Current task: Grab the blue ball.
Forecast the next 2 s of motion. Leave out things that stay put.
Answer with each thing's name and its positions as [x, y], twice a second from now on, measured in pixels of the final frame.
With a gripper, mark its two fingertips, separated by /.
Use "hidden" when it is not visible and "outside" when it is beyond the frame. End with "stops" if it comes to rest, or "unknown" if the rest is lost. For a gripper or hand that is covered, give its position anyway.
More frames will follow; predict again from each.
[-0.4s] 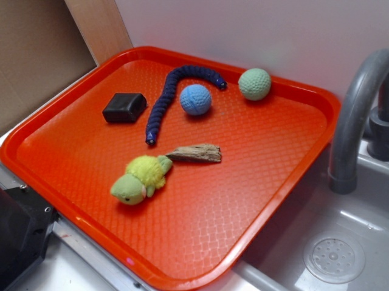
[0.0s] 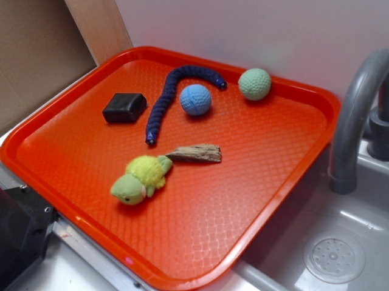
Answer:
robot's right gripper: outside [61, 23]/[89, 35] [144, 59]/[162, 77] [194, 91]/[209, 115] [194, 98]/[206, 115]

